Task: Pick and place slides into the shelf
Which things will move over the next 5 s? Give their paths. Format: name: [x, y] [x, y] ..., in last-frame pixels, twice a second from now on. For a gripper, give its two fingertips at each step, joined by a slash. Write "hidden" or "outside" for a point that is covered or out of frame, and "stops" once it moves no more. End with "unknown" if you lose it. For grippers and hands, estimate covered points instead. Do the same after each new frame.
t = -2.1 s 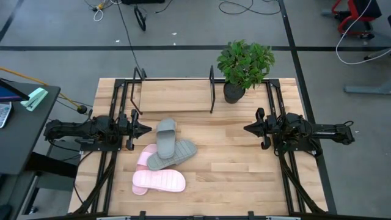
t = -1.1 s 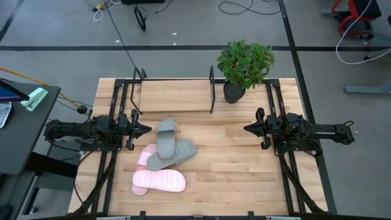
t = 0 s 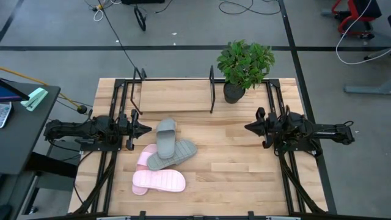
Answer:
gray slide sandal: [166, 138] [166, 138] [166, 138] [166, 138] [166, 138] [166, 138] [166, 138] [166, 138] [165, 138] [162, 136] [159, 127]
robot's left gripper: [152, 129]/[152, 130] [151, 129]/[150, 131] [152, 130]/[152, 131] [155, 129]/[155, 131] [163, 128]/[163, 130] [157, 128]/[157, 129] [160, 129]/[160, 133] [160, 122]/[161, 129] [161, 125]/[161, 126] [156, 128]/[156, 128] [156, 115]/[156, 115]
robot's right gripper: [245, 127]/[245, 126] [242, 127]/[242, 126] [237, 130]/[237, 129] [228, 143]/[228, 142] [215, 149]/[214, 147] [205, 148]/[204, 144] stops

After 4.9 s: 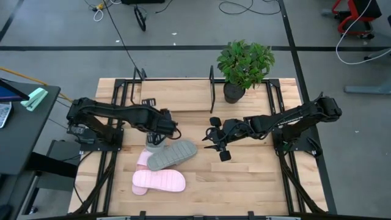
gray slide sandal: [159, 131] [158, 112] [156, 93] [155, 78] [153, 77] [152, 76] [151, 81] [151, 86] [150, 88] stops
robot's left gripper: [155, 118]/[155, 118] [154, 94]/[154, 94] [156, 77]/[156, 78] [150, 68]/[150, 68] [147, 67]/[147, 68] [145, 70]/[145, 70] [146, 76]/[146, 77] [145, 80]/[146, 80] [144, 82]/[144, 82] [145, 83]/[145, 84] [144, 81]/[146, 87]

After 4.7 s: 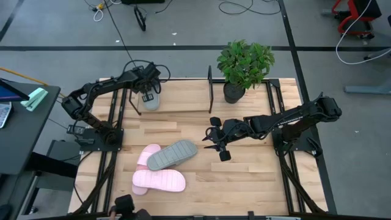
gray slide sandal: [172, 155] [172, 155] [172, 155] [172, 155] [172, 155] [172, 155] [172, 155] [172, 155] [172, 155] [174, 153] [184, 149]
robot's left gripper: [145, 82]/[146, 86] [145, 77]/[147, 84] [155, 83]/[158, 90] [165, 111]/[166, 118] [163, 136]/[164, 142] [160, 145]/[160, 150] stops
robot's right gripper: [204, 148]/[202, 141] [204, 149]/[202, 141] [208, 157]/[205, 149] [210, 162]/[206, 154] [200, 159]/[197, 151] [196, 156]/[193, 149] [196, 153]/[192, 145] [196, 154]/[192, 146] [194, 155]/[190, 147] [192, 147]/[192, 146] [206, 142]/[206, 140]

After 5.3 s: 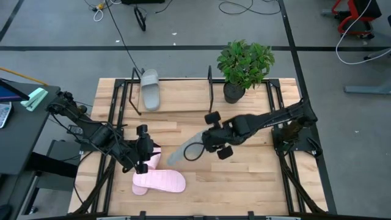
gray slide sandal: [191, 146] [192, 137] [189, 133] [186, 131] [184, 130] [182, 129] [180, 127] [181, 128] [180, 127] [173, 111] [170, 109]
robot's left gripper: [161, 147]/[161, 152] [166, 139]/[167, 149] [168, 132]/[171, 144] [162, 132]/[165, 143] [163, 125]/[168, 135] [159, 131]/[165, 140] [157, 128]/[163, 135] [159, 130]/[161, 133] [157, 128]/[159, 130] [157, 127]/[158, 128] [159, 130]/[160, 130]
robot's right gripper: [210, 136]/[209, 134] [211, 128]/[210, 126] [209, 126]/[208, 124] [207, 127]/[206, 125] [204, 126]/[204, 124] [206, 121]/[206, 120] [207, 120]/[207, 118] [208, 121]/[208, 120] [211, 129]/[208, 120] [217, 129]/[214, 118] [213, 122]/[210, 115]

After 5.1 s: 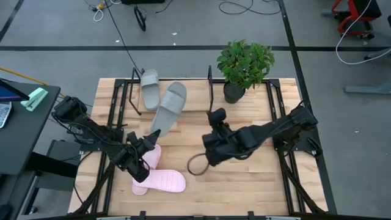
gray slide sandal: [169, 109] [169, 106] [169, 103] [170, 103] [169, 102] [172, 101] [173, 99] [171, 97] [168, 95] [165, 93] [164, 90]
robot's left gripper: [160, 130]/[160, 130] [161, 126]/[161, 125] [161, 125]/[162, 125] [162, 126]/[163, 126] [162, 126]/[163, 126] [161, 129]/[163, 130] [159, 139]/[162, 142] [156, 147]/[158, 151] [154, 146]/[156, 150] [148, 158]/[149, 163] [147, 159]/[148, 163]
robot's right gripper: [209, 118]/[207, 111] [181, 117]/[183, 108] [172, 114]/[173, 105] [171, 111]/[172, 103] [174, 101]/[176, 95] [174, 97]/[174, 96] [174, 93]/[174, 93] [172, 91]/[172, 91] [163, 91]/[163, 91] [166, 83]/[166, 83] [165, 81]/[165, 80]

